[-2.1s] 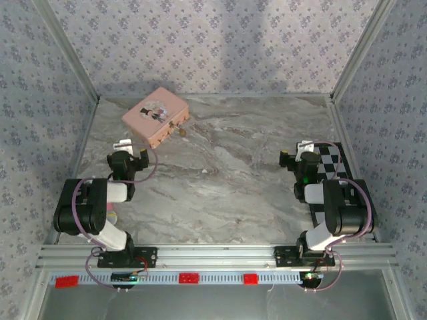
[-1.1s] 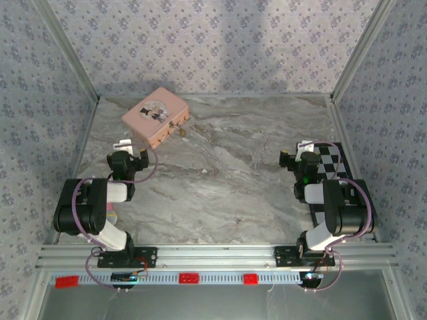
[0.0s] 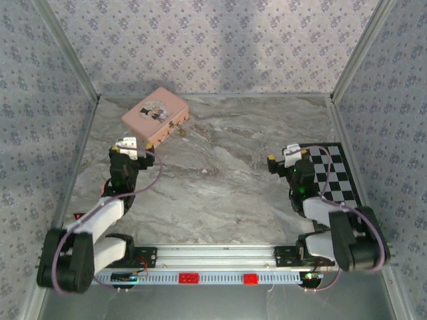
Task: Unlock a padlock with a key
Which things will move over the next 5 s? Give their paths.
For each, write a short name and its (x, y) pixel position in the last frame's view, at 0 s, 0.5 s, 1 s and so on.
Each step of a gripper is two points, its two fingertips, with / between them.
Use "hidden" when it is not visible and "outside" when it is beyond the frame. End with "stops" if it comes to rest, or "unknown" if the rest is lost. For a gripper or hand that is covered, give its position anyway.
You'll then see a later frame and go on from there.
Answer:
robot's left gripper: (121, 145)/(146, 144) (114, 152)/(136, 140) (117, 172)/(137, 158) (153, 179)/(174, 173) (169, 191)/(190, 193) (165, 184)/(187, 188) (163, 184)/(184, 187) (162, 184)/(184, 187) (162, 184)/(184, 188) (163, 184)/(185, 187) (170, 180)/(189, 182)
robot's right gripper: (272, 155)/(296, 150) (276, 138)/(302, 135) (291, 155)/(313, 162) (268, 167)/(289, 173) (240, 200)/(262, 203) (233, 219)/(246, 220) (234, 220)/(241, 221) (236, 222)/(241, 223) (235, 221)/(235, 221) (223, 198)/(223, 198) (217, 198)/(217, 198)

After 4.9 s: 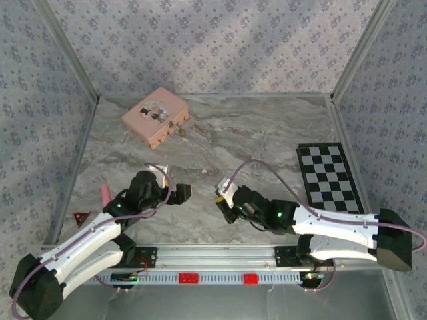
robot's left gripper: (170, 181)/(189, 184) (181, 179)/(195, 183) (192, 174)/(203, 186) (202, 171)/(210, 181) (205, 170)/(210, 178) (207, 171)/(210, 175) (208, 172)/(209, 173) (206, 172)/(206, 173) (203, 170)/(204, 170) (220, 171)/(220, 171) (203, 178)/(203, 179)
robot's right gripper: (216, 199)/(216, 199) (216, 178)/(216, 178) (212, 173)/(213, 173) (208, 171)/(208, 171) (208, 172)/(208, 172) (208, 172)/(208, 172) (209, 173)/(209, 173) (209, 173)/(209, 173) (209, 181)/(220, 173) (233, 200)/(243, 184) (236, 200)/(246, 186)

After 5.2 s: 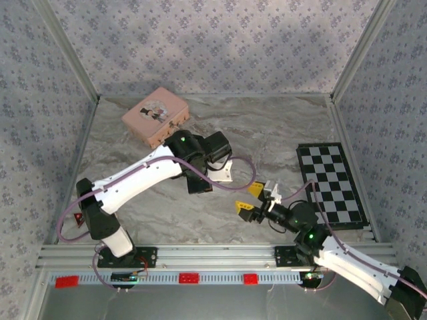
robot's left gripper: (201, 182)/(201, 183) (205, 189)/(205, 189) (203, 194)/(203, 194) (204, 194)/(204, 194) (204, 196)/(204, 197) (204, 195)/(204, 196) (204, 194)/(204, 195) (204, 195)/(204, 195) (204, 196)/(204, 196) (205, 195)/(205, 195) (205, 191)/(205, 197)
robot's right gripper: (235, 203)/(243, 187) (218, 203)/(222, 190) (213, 204)/(214, 193) (210, 203)/(211, 194) (210, 199)/(211, 197) (210, 199)/(211, 196) (210, 203)/(211, 196) (210, 202)/(211, 195) (211, 199)/(211, 195) stops

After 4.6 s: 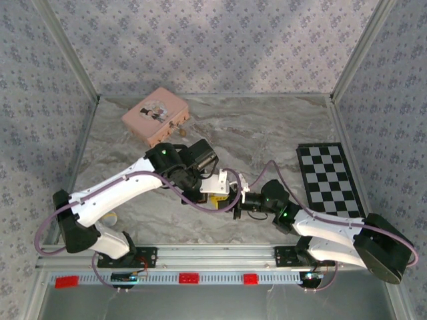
small key: hidden hidden hidden (218, 177) (216, 179) (216, 181) (217, 180) (218, 177) (220, 178) (220, 182) (218, 186)
robot's left gripper: (205, 195)/(205, 196) (205, 187)/(206, 196) (213, 174)/(216, 185) (215, 168)/(216, 175) (215, 173)/(215, 174) (217, 175)/(218, 178) (218, 176)/(218, 177) (217, 174)/(217, 174) (219, 169)/(219, 170) (218, 177)/(218, 177) (218, 181)/(218, 181)
robot's right gripper: (210, 199)/(211, 197) (213, 194)/(214, 194) (219, 181)/(219, 181) (219, 179)/(219, 179) (217, 181)/(217, 181) (217, 182)/(217, 182) (217, 182)/(217, 182) (219, 186)/(223, 176) (220, 189)/(225, 179) (217, 189)/(220, 183) (218, 189)/(220, 185)

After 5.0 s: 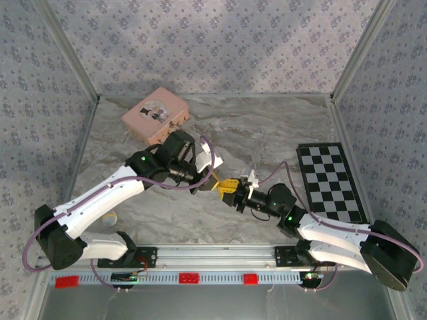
small key: (218, 186) (218, 188) (218, 189) (218, 189) (227, 179) (237, 177) (242, 177) (246, 177) (250, 176) (252, 175) (250, 178)
robot's left gripper: (218, 181)/(218, 181) (219, 182)/(219, 183) (219, 185)/(219, 185) (218, 184)/(219, 185) (189, 154)/(199, 162) (161, 150)/(174, 147) (170, 148)/(181, 141) (177, 133)/(184, 126) (178, 131)/(182, 126) (176, 125)/(178, 123) (177, 128)/(178, 127)
robot's right gripper: (217, 189)/(220, 184) (217, 190)/(219, 187) (217, 191)/(217, 189) (217, 189)/(217, 189) (227, 182)/(227, 182) (238, 180)/(238, 180) (244, 181)/(244, 181) (249, 181)/(249, 180) stops

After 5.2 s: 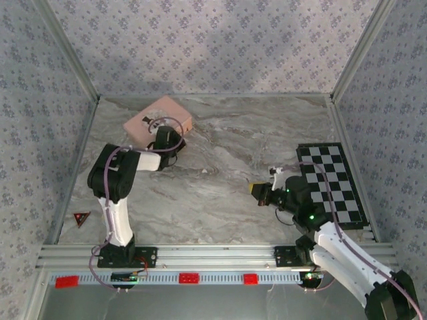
pink tin case: (159, 124) (177, 137) (206, 147) (203, 152) stops
small brass padlock: hidden (193, 165) (212, 179) (207, 185) (206, 185) (207, 186) (207, 187) (208, 187) (208, 187) stops
small key: (248, 181) (237, 194) (228, 191) (227, 189) (227, 189) (224, 191) (219, 193) (215, 195) stops
robot's left gripper: (180, 138)/(180, 137) (193, 159)/(194, 159) (213, 172)/(214, 171) (204, 178)/(209, 178) (201, 177)/(208, 176) (206, 178)/(208, 177) (207, 178)/(209, 177) (208, 179)/(209, 178) (209, 178)/(210, 177) (209, 176)/(210, 176) (209, 174)/(210, 173)
robot's right gripper: (249, 186)/(249, 186) (237, 199)/(237, 199) (230, 197)/(230, 197) (228, 194)/(229, 194) (228, 192)/(228, 192) (227, 194)/(227, 194) (220, 197)/(220, 197) (217, 201)/(217, 201) (215, 201)/(216, 201) (214, 197)/(214, 197) (214, 197)/(214, 197)

